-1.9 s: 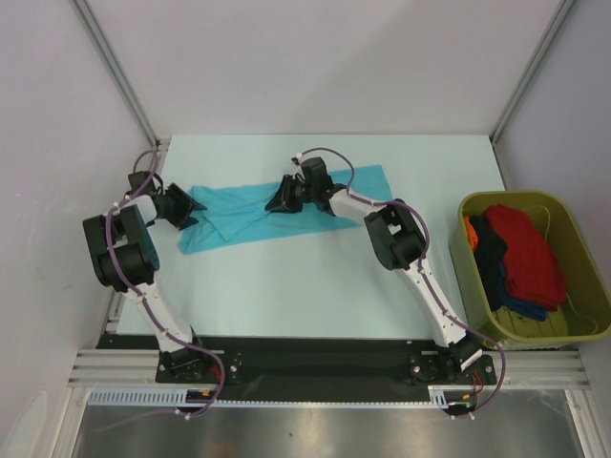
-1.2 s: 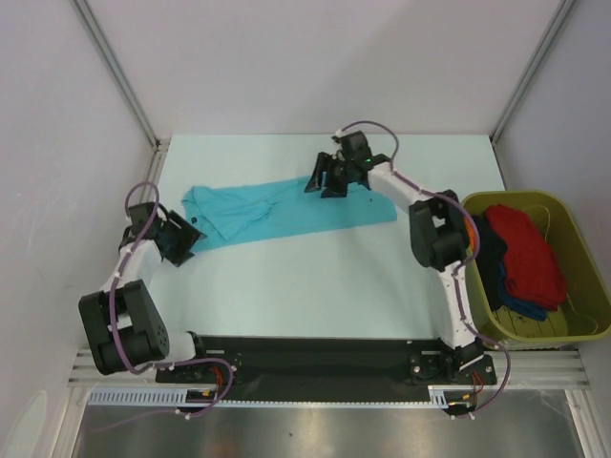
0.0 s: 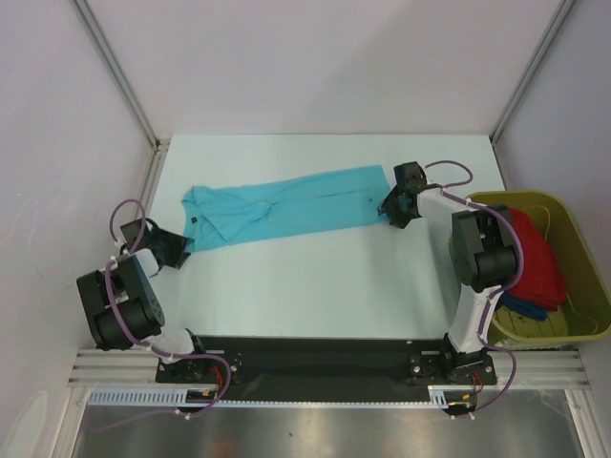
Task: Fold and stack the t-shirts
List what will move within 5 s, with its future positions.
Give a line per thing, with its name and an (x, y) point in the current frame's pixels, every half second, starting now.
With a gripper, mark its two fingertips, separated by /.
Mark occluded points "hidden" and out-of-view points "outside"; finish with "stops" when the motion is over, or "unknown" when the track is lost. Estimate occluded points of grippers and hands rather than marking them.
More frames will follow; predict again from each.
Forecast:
turquoise t-shirt: (286, 208) (288, 205) (280, 214) (275, 242) (275, 242) (275, 242) (275, 242) (276, 242) (293, 241) (305, 235) (301, 232)
robot's left gripper: (187, 254)/(191, 240) (187, 234)/(187, 233) (183, 212)/(183, 212) (171, 204)/(175, 194) (171, 214)/(180, 198) (188, 217)/(195, 202) (186, 218)/(193, 202) (186, 199)/(188, 194) (227, 171)/(227, 171) (264, 151)/(264, 151) (241, 153)/(243, 149)
robot's right gripper: (381, 214)/(391, 222) (386, 223)/(386, 223) (362, 261)/(362, 261) (308, 324)/(312, 325) (355, 272)/(372, 272) (369, 261)/(378, 260) (361, 266)/(370, 264) (366, 266)/(366, 266) (371, 272)/(371, 272) (371, 283)/(371, 283) (359, 298)/(359, 298)

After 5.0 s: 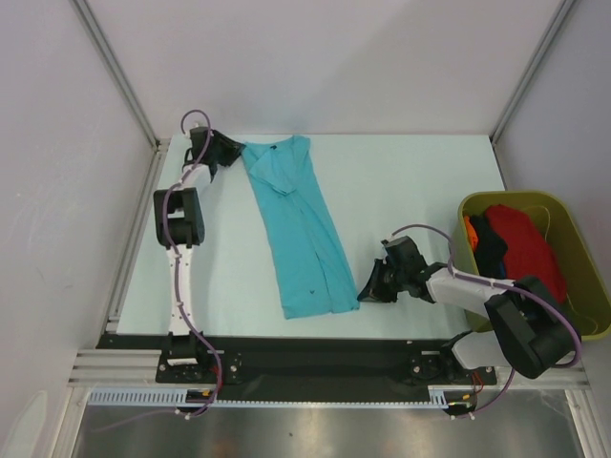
turquoise t-shirt: (301, 232) (302, 233) (302, 233) (302, 233) (302, 233) (302, 233) (302, 235) (302, 240) (295, 215) (297, 208) (296, 207)
robot's left gripper: (240, 153)/(244, 146) (230, 178)/(243, 165) (270, 292)/(286, 284) (282, 325)/(295, 314) (281, 320)/(290, 309) (286, 315)/(289, 312) (285, 316)/(285, 316) (270, 323)/(270, 323) (259, 241)/(259, 241) (266, 217)/(266, 217) (265, 214)/(265, 214)
robot's right gripper: (359, 298)/(359, 298) (362, 287)/(371, 290) (364, 290)/(373, 292) (363, 293)/(372, 294) (363, 298)/(372, 300) (357, 297)/(366, 300) (356, 305)/(356, 305) (354, 318)/(354, 318) (327, 225)/(327, 225) (333, 211)/(333, 211) (330, 210)/(330, 210)

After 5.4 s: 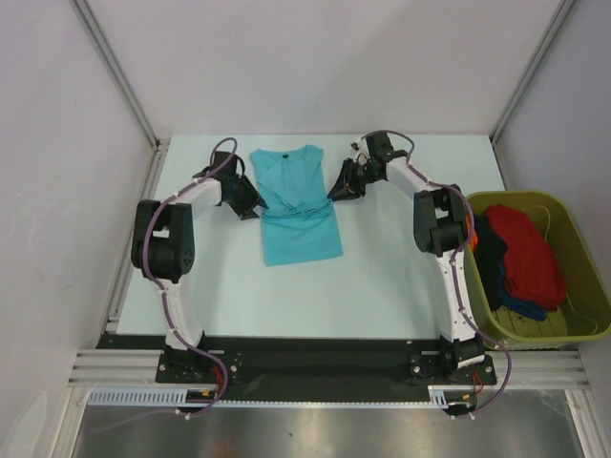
robot's left gripper: (258, 215)/(266, 207) (251, 201)/(263, 193) (265, 213)/(280, 208) (261, 218)/(277, 211) (267, 210)/(267, 210) (246, 211)/(266, 204) (243, 261)/(255, 244) (269, 274)/(272, 258) (268, 268)/(268, 257) (269, 265)/(268, 256) (268, 261)/(267, 258)
robot's right gripper: (329, 198)/(333, 200) (341, 189)/(349, 193) (319, 199)/(327, 201) (327, 203)/(335, 205) (329, 203)/(330, 203) (335, 194)/(343, 197) (344, 225)/(358, 235) (341, 245)/(349, 259) (339, 242)/(345, 255) (335, 243)/(340, 254) (335, 246)/(337, 251)

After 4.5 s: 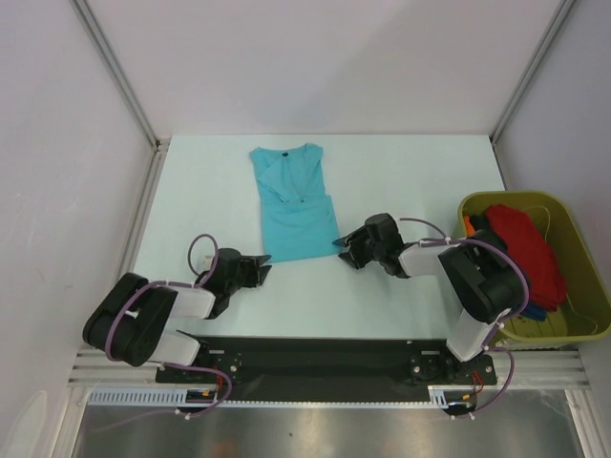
turquoise t-shirt: (296, 203) (296, 203) (295, 206) (298, 223) (302, 242) (302, 232) (301, 221) (303, 216) (305, 212) stops
robot's left gripper: (269, 265)/(268, 256) (268, 261)/(267, 258) (266, 260)/(266, 260) (257, 277)/(257, 277) (249, 282)/(249, 282) (252, 265)/(252, 265) (255, 202)/(255, 202) (266, 183)/(266, 183) (269, 176)/(269, 176) (267, 166)/(274, 155) (255, 179)/(273, 168)
robot's right gripper: (335, 243)/(340, 254) (335, 246)/(337, 251) (337, 253)/(337, 253) (334, 280)/(334, 280) (333, 305)/(333, 305) (338, 248)/(338, 248) (333, 202)/(333, 202) (334, 192)/(334, 192) (337, 183)/(337, 183) (347, 173)/(351, 178) (348, 175)/(358, 180)

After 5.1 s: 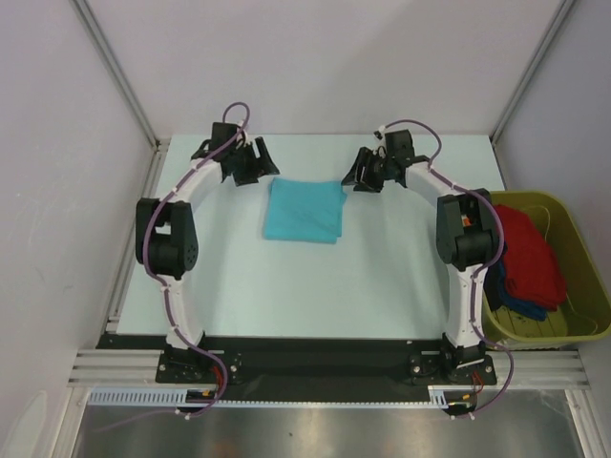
turquoise t-shirt: (305, 211) (305, 211) (305, 211) (305, 211) (305, 211) (305, 211) (277, 195) (249, 178) (225, 170) (204, 165) (197, 161)
robot's left gripper: (258, 180)/(278, 172) (252, 203)/(273, 195) (246, 215)/(267, 208) (248, 211)/(270, 203) (260, 187)/(279, 182) (273, 193)/(287, 190) (273, 184)/(273, 184) (221, 152)/(221, 152) (196, 153)/(196, 153) (169, 149)/(169, 149) (170, 138)/(170, 138)
robot's right gripper: (343, 183)/(355, 188) (330, 191)/(352, 195) (329, 194)/(347, 197) (335, 195)/(356, 200) (352, 179)/(374, 185) (355, 197)/(377, 205) (354, 207)/(376, 215) (349, 223)/(371, 230) (348, 220)/(371, 227) (340, 215)/(363, 221) (338, 219)/(362, 226)

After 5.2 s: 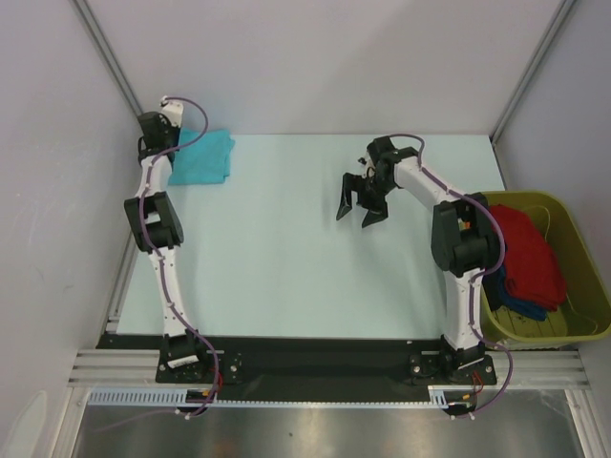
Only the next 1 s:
robot's left gripper: (170, 135)/(171, 136) (157, 148)/(185, 142) (282, 211)/(306, 209)
robot's right gripper: (338, 219)/(361, 226) (337, 219)/(360, 226) (361, 244)/(385, 252)

